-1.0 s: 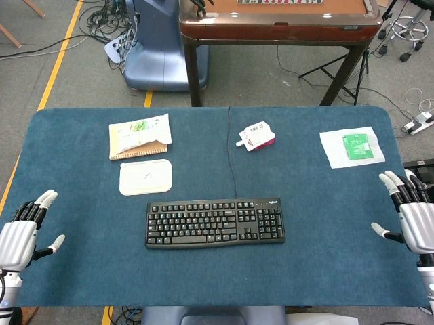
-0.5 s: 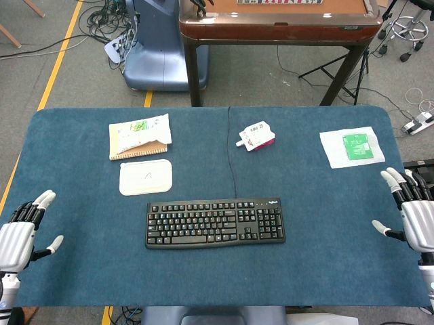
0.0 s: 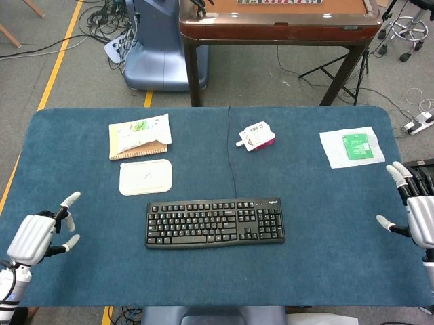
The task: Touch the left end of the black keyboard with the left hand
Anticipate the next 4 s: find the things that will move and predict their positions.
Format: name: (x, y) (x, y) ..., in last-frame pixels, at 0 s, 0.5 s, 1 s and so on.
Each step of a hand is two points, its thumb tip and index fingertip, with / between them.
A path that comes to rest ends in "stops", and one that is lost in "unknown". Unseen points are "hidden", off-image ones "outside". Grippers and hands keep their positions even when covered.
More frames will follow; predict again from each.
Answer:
left robot hand: (77, 236)/(79, 194) (109, 232)/(125, 205) (137, 231)/(158, 213) (155, 233)/(175, 218) (163, 233)/(183, 220) (163, 234)/(182, 221) (159, 230)/(177, 216) (138, 212)/(154, 193) (101, 207)/(100, 177)

